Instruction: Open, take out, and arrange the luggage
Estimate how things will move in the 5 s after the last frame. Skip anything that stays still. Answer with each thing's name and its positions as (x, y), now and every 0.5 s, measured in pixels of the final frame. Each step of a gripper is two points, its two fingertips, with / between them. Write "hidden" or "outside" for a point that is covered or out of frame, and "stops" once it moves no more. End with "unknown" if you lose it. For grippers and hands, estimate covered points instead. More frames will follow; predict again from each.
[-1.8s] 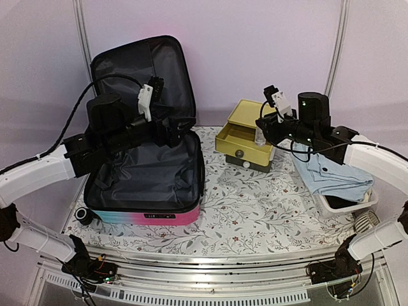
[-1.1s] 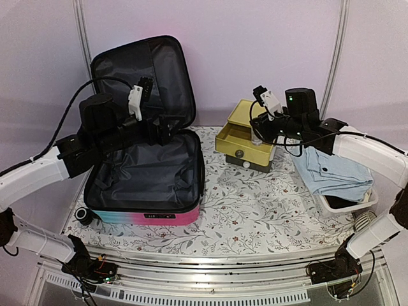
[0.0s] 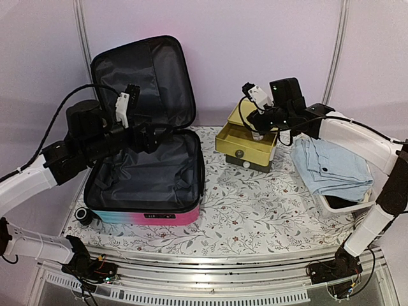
small clear bottle: (256, 130) (248, 136) (242, 140) (240, 142) (240, 142) (240, 142) (240, 142) (240, 141) hidden hidden hidden
yellow drawer: (245, 143) (245, 143) (245, 143) (245, 143) (245, 143) (245, 143) (245, 143) (245, 143) (248, 139) (251, 131) (252, 127)
robot's left gripper: (151, 119)/(171, 126) (144, 122)/(164, 130) (148, 125)/(168, 132) (150, 126)/(170, 133) (154, 128)/(173, 134) (155, 128)/(174, 134) (155, 128)/(175, 134) (155, 128)/(174, 134) (154, 128)/(174, 133) (150, 128)/(170, 134) (142, 127)/(163, 133)
robot's right gripper: (249, 118)/(255, 114) (246, 131)/(251, 125) (234, 133)/(243, 123) (232, 127)/(238, 119) (238, 162)/(241, 156) (244, 160)/(247, 154) (247, 157)/(249, 153) (250, 152)/(251, 152) (248, 144)/(248, 143) (250, 136)/(250, 135) (254, 130)/(255, 129)

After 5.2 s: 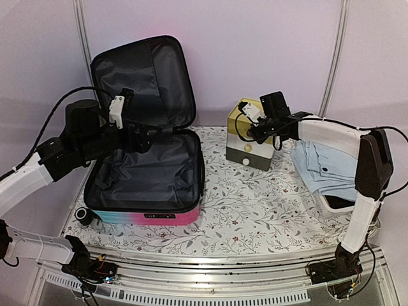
robot's left gripper: (139, 125)/(161, 130) (135, 124)/(156, 129) (135, 125)/(156, 129) (133, 130)/(155, 133) (108, 146)/(132, 146) (91, 169)/(114, 167) (92, 166)/(114, 166) (99, 158)/(121, 161) (100, 154)/(121, 157) (96, 154)/(117, 157) (96, 154)/(118, 156)
robot's right gripper: (254, 128)/(255, 128) (257, 127)/(258, 127) (262, 132)/(262, 132) (266, 136)/(267, 135) (282, 148)/(304, 140) (304, 153)/(326, 153) (300, 156)/(322, 152) (307, 153)/(328, 151) stops

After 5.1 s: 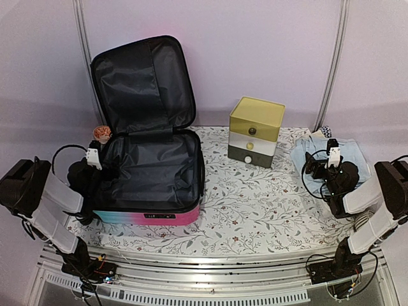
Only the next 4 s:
robot's left gripper: (96, 154)/(118, 156) (96, 154)/(118, 156) (96, 154)/(118, 156) (96, 154)/(118, 156) (96, 154)/(117, 157) (92, 157)/(114, 160) (88, 158)/(111, 158) (92, 154)/(114, 155) (92, 154)/(114, 155)

